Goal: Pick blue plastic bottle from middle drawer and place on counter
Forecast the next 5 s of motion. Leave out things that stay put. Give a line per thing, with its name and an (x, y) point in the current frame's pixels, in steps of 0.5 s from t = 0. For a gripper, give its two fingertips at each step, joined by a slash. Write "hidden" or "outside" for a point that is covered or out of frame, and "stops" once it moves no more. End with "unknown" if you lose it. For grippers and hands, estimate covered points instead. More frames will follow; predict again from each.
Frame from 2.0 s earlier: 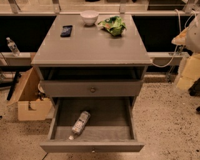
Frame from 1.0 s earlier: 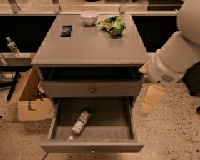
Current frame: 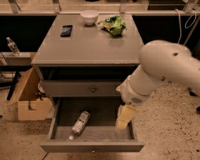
robot gripper with yellow fingers: (116, 89)/(119, 131) (107, 101)/(113, 138) (102, 106)/(109, 141) (98, 108)/(106, 142) (94, 110)/(103, 142) (90, 111)/(100, 141) (87, 110)/(97, 139) (85, 109)/(95, 137) (85, 108)/(94, 135) (82, 109)/(91, 135) (79, 110)/(88, 136)

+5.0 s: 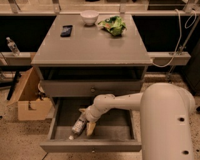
clear plastic bottle with label: (80, 125) (79, 125) (79, 126) (79, 127) (79, 128) (82, 128) (88, 126) (94, 122) (99, 119) (105, 111) (111, 95)
robot gripper with yellow fingers: (79, 110)/(88, 136) (78, 112)/(87, 137) (76, 114)/(86, 138) (76, 117)/(85, 137) (79, 120)/(85, 135) (84, 121)/(88, 133) (91, 119)/(95, 132) (97, 115)/(100, 128) (102, 111)/(105, 125) (108, 103)/(111, 118) (115, 88)/(118, 103)

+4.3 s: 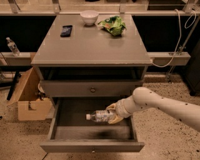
clear plastic bottle with label: (103, 116) (109, 100) (115, 85) (119, 75) (121, 72) (125, 58) (125, 47) (116, 43) (107, 39) (102, 37) (97, 34)
robot gripper with yellow fingers: (106, 109)/(109, 123) (113, 93)/(116, 108) (119, 77)/(122, 93) (123, 66)/(126, 83) (125, 63)/(127, 80) (130, 50)/(132, 68) (131, 39)/(132, 56) (121, 36)/(121, 52) (111, 32)/(111, 48) (106, 29)/(107, 45) (101, 27)/(102, 42)

